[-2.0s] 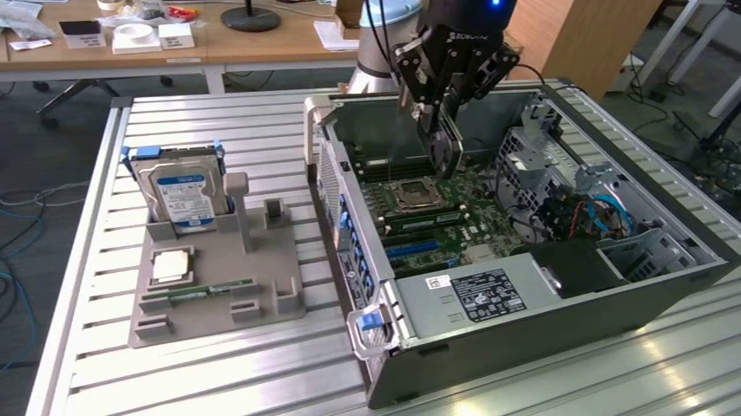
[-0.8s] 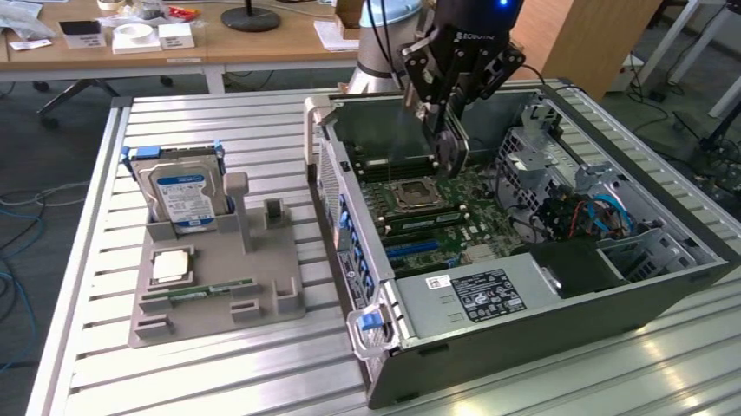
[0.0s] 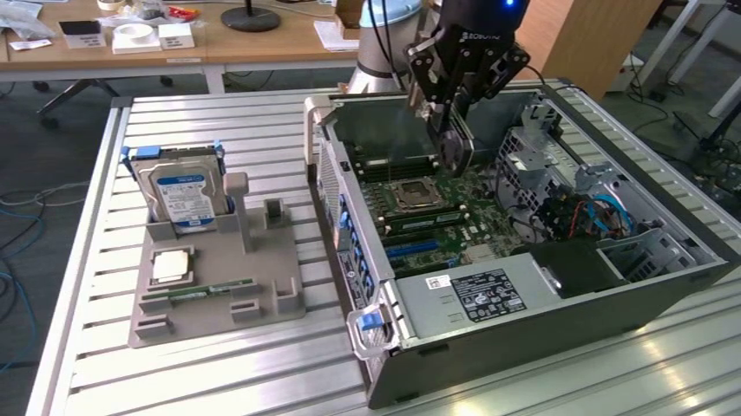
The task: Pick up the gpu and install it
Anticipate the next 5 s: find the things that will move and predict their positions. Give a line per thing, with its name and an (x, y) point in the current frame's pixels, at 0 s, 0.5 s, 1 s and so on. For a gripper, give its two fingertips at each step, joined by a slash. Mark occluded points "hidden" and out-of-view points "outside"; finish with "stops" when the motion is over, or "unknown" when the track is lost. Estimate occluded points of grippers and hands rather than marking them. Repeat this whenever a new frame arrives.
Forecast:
green graphics card with black fan: (446, 128) (448, 128) (451, 127) (454, 127) (458, 126) (462, 126) (463, 126) (464, 126) (472, 125) (480, 123) (491, 121)
gripper: (452, 126)/(439, 127) (455, 126)/(441, 127) (457, 126)/(444, 126) (460, 125)/(447, 126) (464, 125)/(451, 126) (468, 125)/(455, 125) (469, 124)/(456, 125) (470, 124)/(457, 125) (477, 124)/(464, 125) (486, 123)/(473, 124) (498, 122)/(486, 123)

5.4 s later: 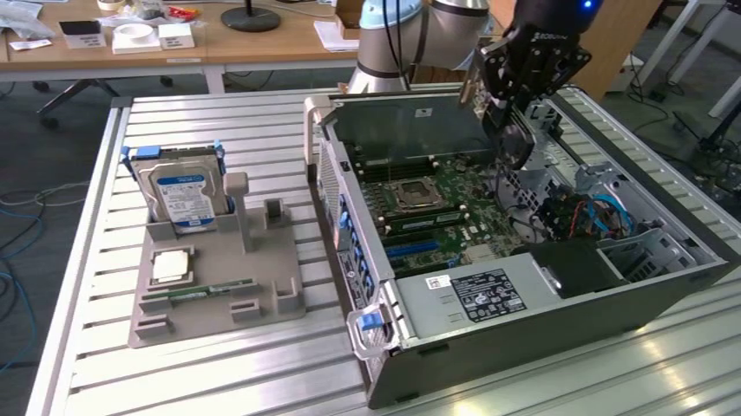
green graphics card with black fan: (500, 119) (511, 117) (516, 116) (516, 116) (518, 115) (519, 114) (522, 114) (525, 113) stops
gripper: (509, 121)/(496, 122) (521, 120)/(509, 120) (527, 119)/(515, 120) (527, 119)/(515, 120) (527, 119)/(515, 120) (529, 119)/(517, 120) (533, 119)/(522, 120) (539, 118)/(528, 119) stops

